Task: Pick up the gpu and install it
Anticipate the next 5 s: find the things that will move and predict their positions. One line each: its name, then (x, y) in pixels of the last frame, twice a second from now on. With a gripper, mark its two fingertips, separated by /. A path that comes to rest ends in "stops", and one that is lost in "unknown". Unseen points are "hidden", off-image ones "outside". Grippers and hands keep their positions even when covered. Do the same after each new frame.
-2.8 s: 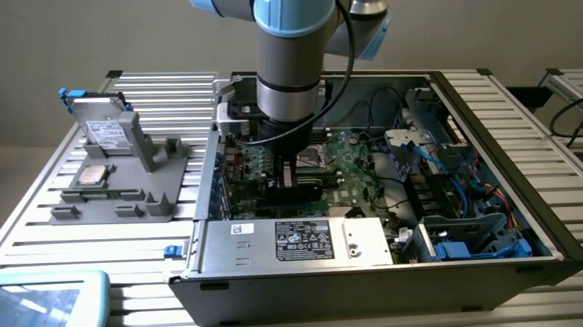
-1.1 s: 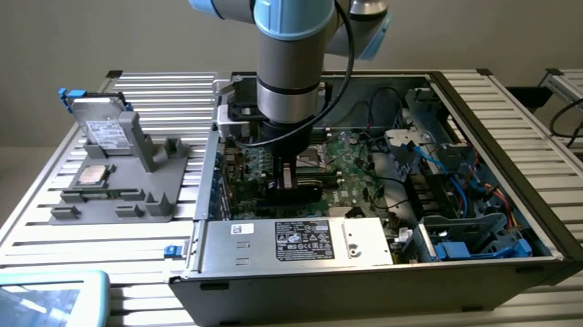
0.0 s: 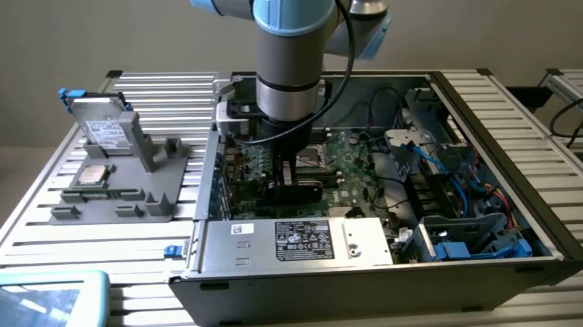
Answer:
gripper: (278, 182)/(280, 199) (278, 175)/(280, 195) (277, 167)/(280, 187) (275, 164)/(278, 185) (275, 164)/(278, 185) (275, 164)/(278, 185) (275, 164)/(278, 184) (276, 169)/(277, 180) (276, 175)/(276, 175) (274, 175)/(274, 175) (272, 176)/(272, 177)

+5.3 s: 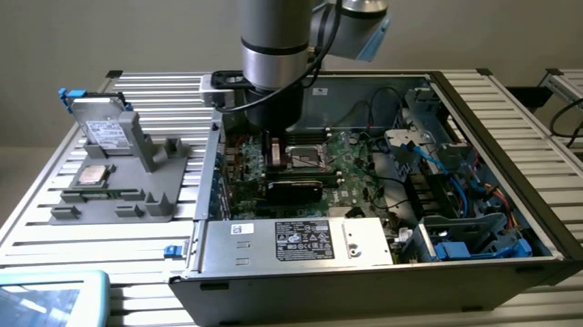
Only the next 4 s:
gripper: (270, 176)/(270, 176) (269, 177)/(269, 177) (267, 178)/(267, 178) (267, 180)/(267, 180) (266, 179)/(266, 179) (269, 178)/(269, 179) (279, 175)/(279, 175) (285, 175)/(285, 175) (285, 176)/(285, 177)

